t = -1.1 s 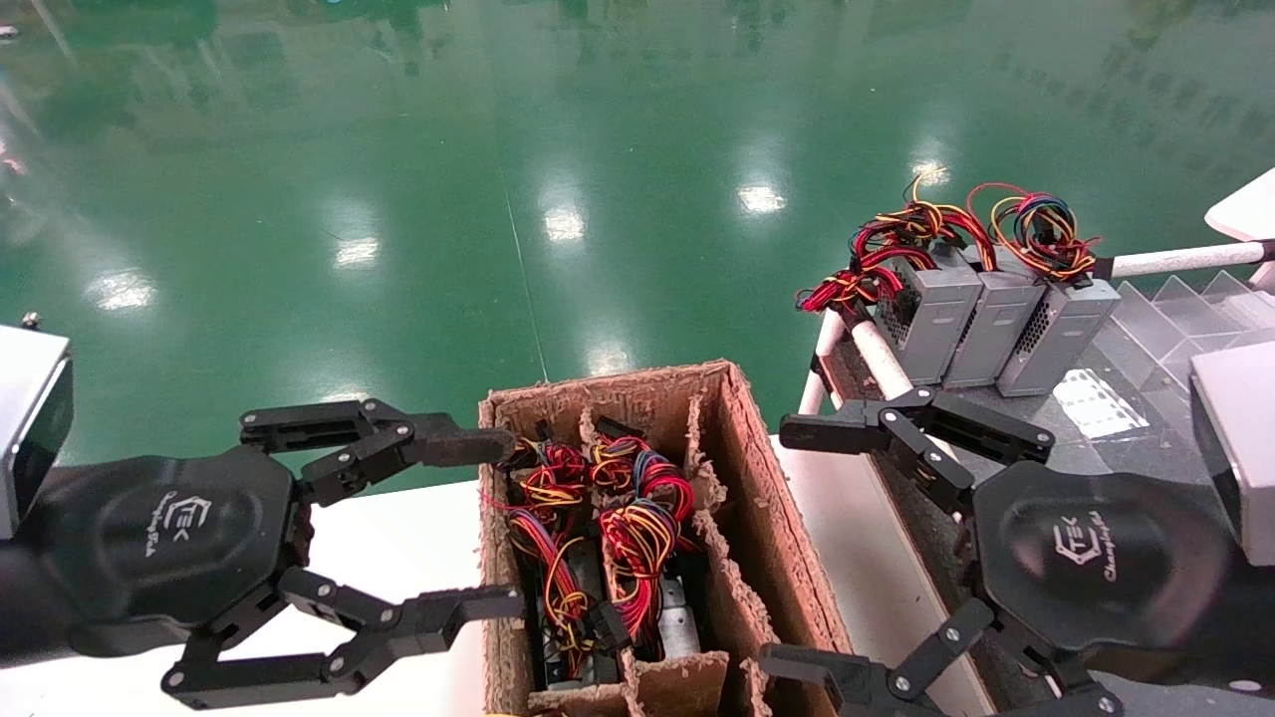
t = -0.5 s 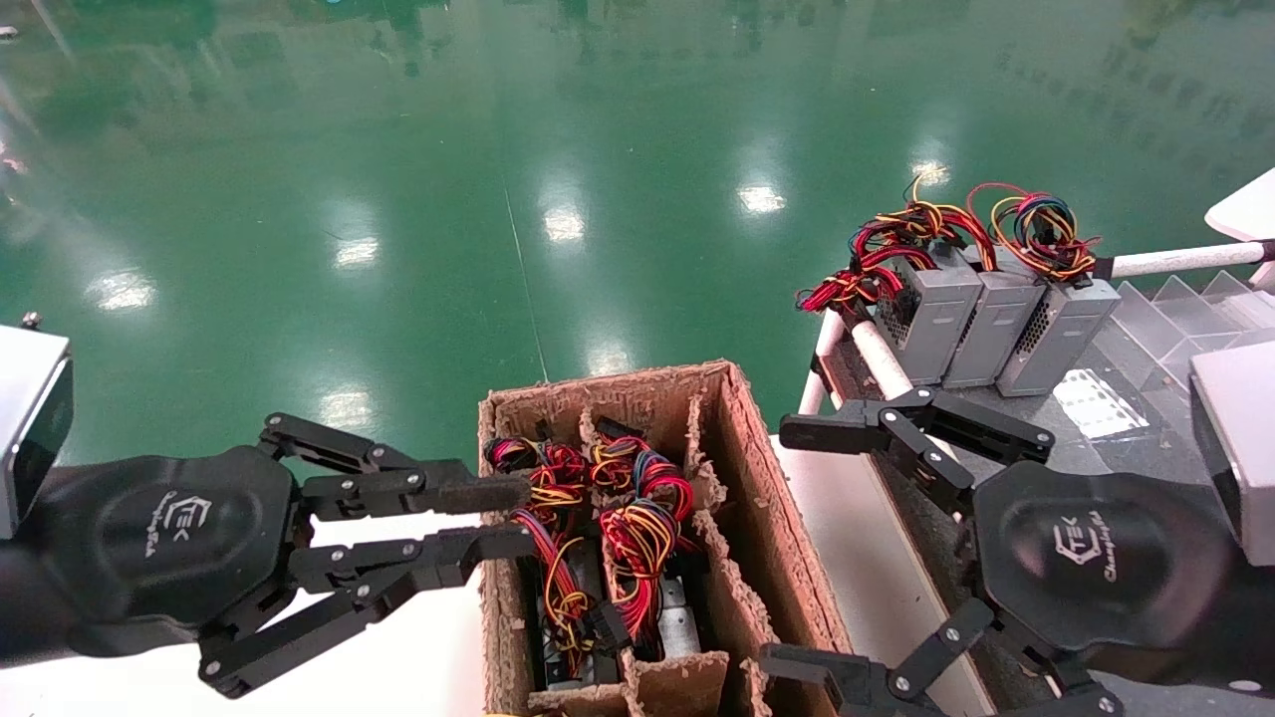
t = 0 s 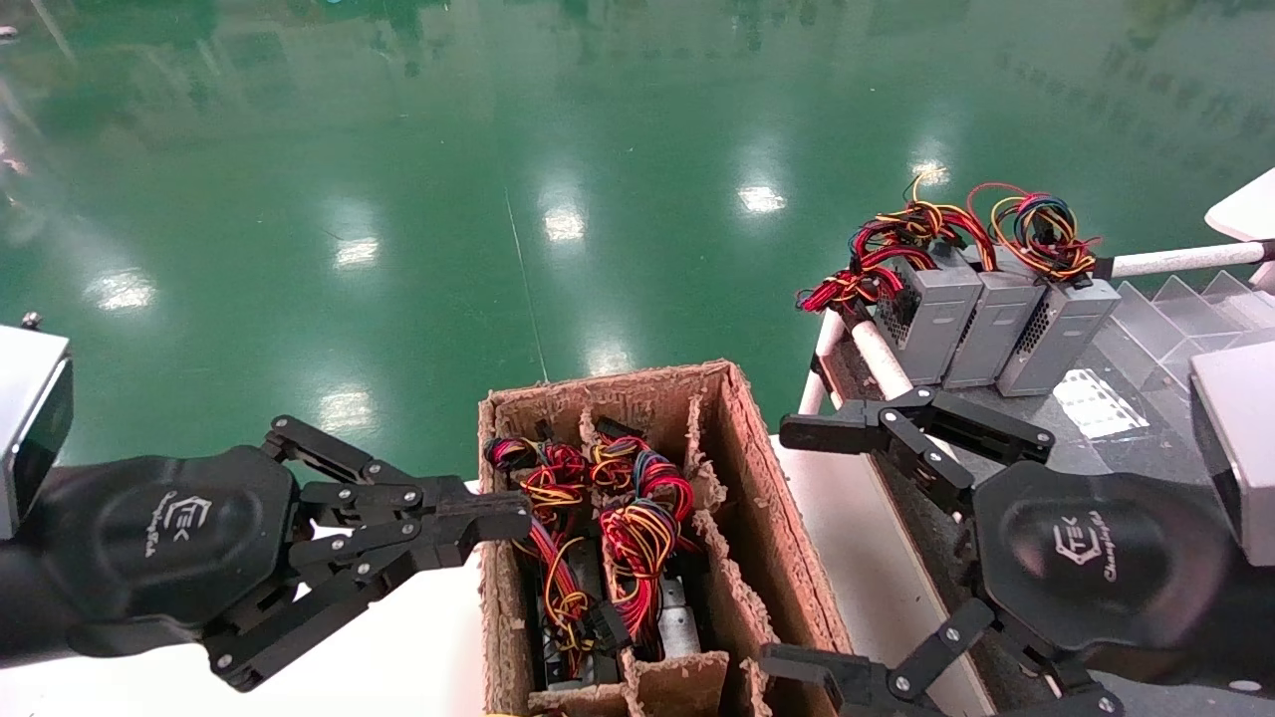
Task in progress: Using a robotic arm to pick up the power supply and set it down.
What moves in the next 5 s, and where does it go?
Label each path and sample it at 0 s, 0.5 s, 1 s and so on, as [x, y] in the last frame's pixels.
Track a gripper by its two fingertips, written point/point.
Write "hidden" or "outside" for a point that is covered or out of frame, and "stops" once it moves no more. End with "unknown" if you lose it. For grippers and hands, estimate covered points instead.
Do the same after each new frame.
grey power supply with coloured cables: hidden hidden hidden hidden hidden [526, 711] [521, 713] [517, 713] [546, 687] [583, 647] [622, 566]
robot's left gripper: [345, 535]/[346, 520] [345, 538]/[346, 518] [336, 570]/[343, 489] [309, 622]/[325, 453] [288, 647]/[311, 439] stops
robot's right gripper: [736, 630]/[756, 466] [738, 629]/[758, 466] [728, 686]/[746, 535] outside/[636, 654] outside/[558, 660] outside/[522, 693] outside outside [486, 654]/[490, 637] [520, 552]/[525, 535] [584, 425]/[590, 410]

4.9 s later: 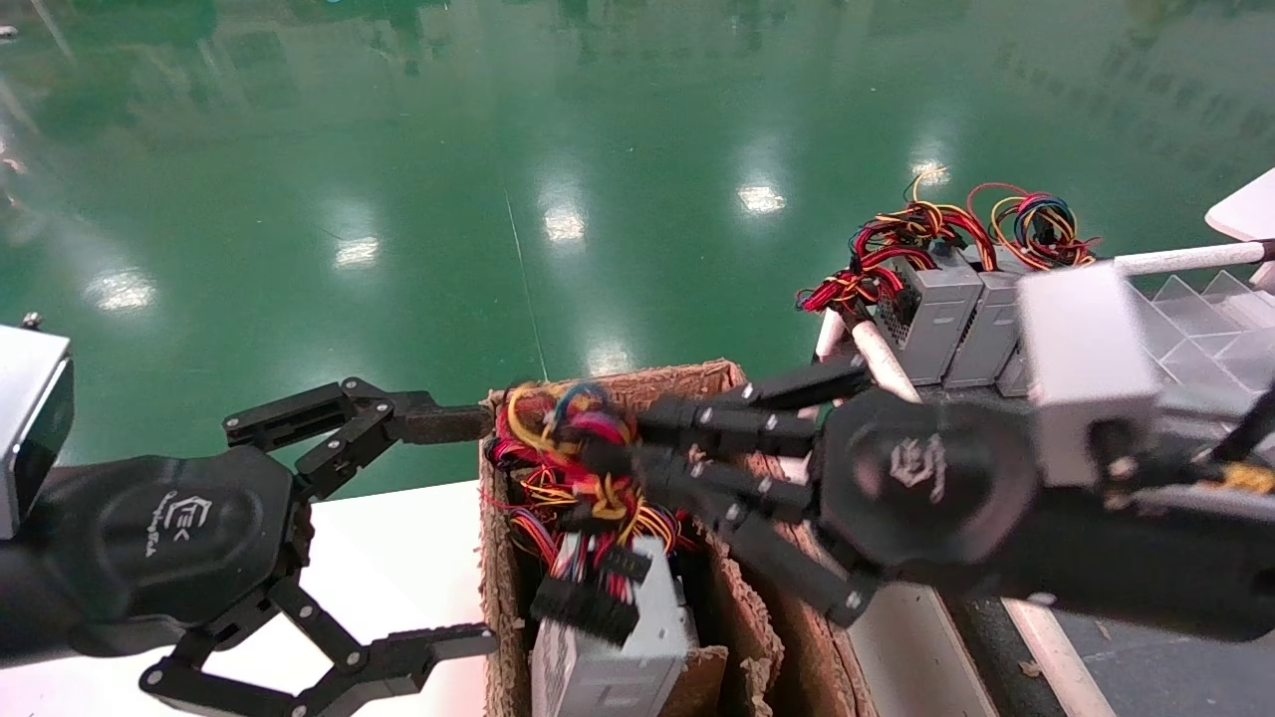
grey power supply with coloured cables: [604, 603] [693, 414] [922, 313] [1058, 361] [1035, 396] [991, 371] [967, 350] [955, 342] [953, 346] [943, 350] [940, 351]
robot's right gripper: [567, 459]/[572, 443] [715, 235]/[722, 222] [973, 134]/[982, 124] [1116, 216]/[1125, 207] [1047, 282]/[1054, 274] [991, 255]/[998, 248] [961, 230]/[967, 224] [947, 222]/[953, 216] [947, 250]/[958, 237] [952, 243]/[984, 211] [948, 237]/[1001, 183]

